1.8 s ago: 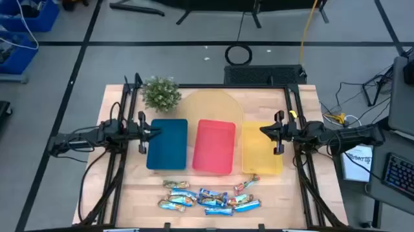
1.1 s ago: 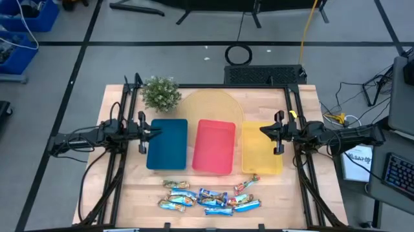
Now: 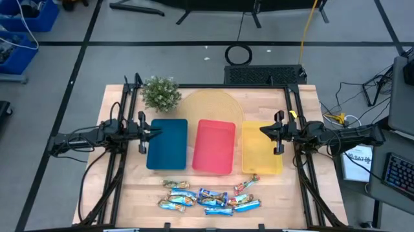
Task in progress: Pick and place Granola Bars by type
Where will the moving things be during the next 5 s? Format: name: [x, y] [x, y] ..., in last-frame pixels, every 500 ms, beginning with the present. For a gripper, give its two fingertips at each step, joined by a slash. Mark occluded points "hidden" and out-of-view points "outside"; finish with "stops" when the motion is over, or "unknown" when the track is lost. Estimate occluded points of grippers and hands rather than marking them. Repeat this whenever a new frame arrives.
robot's left gripper: [162, 129]/[163, 132] [162, 129]/[163, 132] [162, 129]/[163, 132] [162, 129]/[163, 132] [161, 129]/[161, 131] [166, 148]/[165, 151] [166, 162]/[166, 164] [163, 193]/[163, 196] [163, 206]/[163, 209] [166, 204]/[164, 216] [163, 195]/[161, 209]

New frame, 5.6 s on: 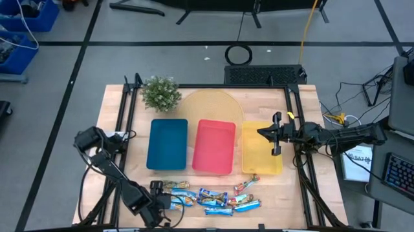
green and tan granola bar: [171, 206] [168, 209] [165, 213] [163, 214] [164, 164] [167, 153] [168, 154] [168, 158] stops
light blue granola bar: [184, 193] [184, 190] [185, 187] stops
blue and orange granola bar: [180, 200] [181, 197] [182, 193] stops
robot's left gripper: [165, 197]/[164, 209] [165, 198]/[165, 206] [158, 207]/[158, 210] [156, 213]/[155, 216] [155, 159]/[155, 163] [158, 146]/[158, 149] [161, 150]/[161, 154] [163, 147]/[163, 158] [162, 153]/[161, 160] [168, 149]/[168, 150] [167, 149]/[167, 150]

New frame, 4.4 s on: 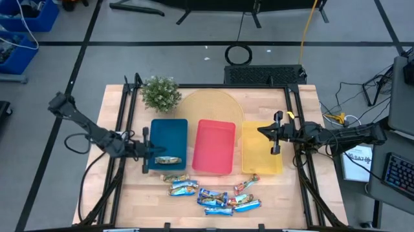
robot's left gripper: [168, 150]/[168, 150] [167, 149]/[167, 150] [167, 149]/[167, 150] [167, 144]/[167, 146] [165, 141]/[166, 142] [166, 142]/[166, 144] stops
robot's right gripper: [257, 129]/[257, 129] [256, 130]/[256, 130] [257, 128]/[257, 128] [256, 129]/[256, 129] [259, 135]/[259, 135] [254, 138]/[254, 138] [248, 141]/[248, 141] [224, 153]/[224, 153] [209, 192]/[209, 192] [208, 203]/[208, 203] [204, 209]/[204, 209]

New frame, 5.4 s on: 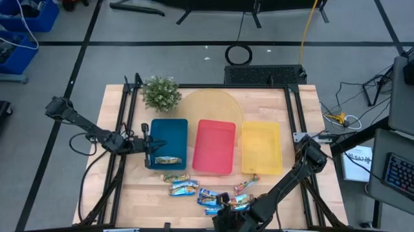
dark blue granola bar: [213, 194] [213, 194] [213, 193] [212, 192] [212, 191] [212, 188] [212, 188] [212, 188] [212, 189] [210, 186] [206, 171]
robot's right gripper: [212, 219]/[212, 219] [213, 203]/[212, 195] [217, 200]/[216, 195] [215, 197]/[214, 192] [216, 199]/[215, 193] [213, 197]/[212, 191] [215, 197]/[214, 186] [214, 195]/[213, 185] [212, 192]/[212, 187] [210, 191]/[210, 189] [206, 159]/[206, 158]

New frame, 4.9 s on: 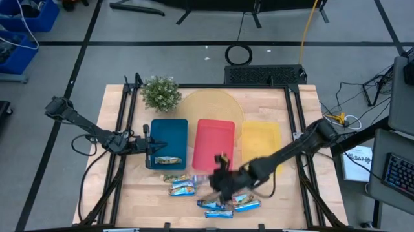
dark blue granola bar: [205, 179] [207, 150] [212, 150] [216, 153] stops
robot's right gripper: [206, 175]/[206, 174] [210, 148]/[210, 147] [215, 152]/[215, 150] [212, 150]/[213, 143] [219, 147]/[219, 143] [219, 148]/[219, 148] [220, 150]/[220, 150] [229, 165]/[229, 165] [230, 192]/[230, 192] [240, 196]/[240, 194] [242, 192]/[240, 182]

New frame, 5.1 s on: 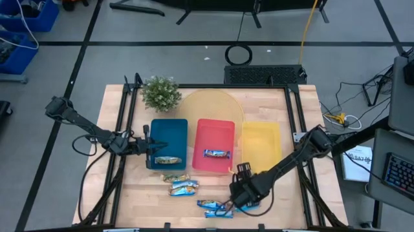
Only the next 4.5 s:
robot's right gripper: [244, 188]/[242, 178] [244, 188]/[243, 182] [232, 194]/[231, 193] [233, 173]/[232, 172] [252, 149]/[252, 148] [258, 154]/[258, 153] [258, 156]/[258, 155] stops

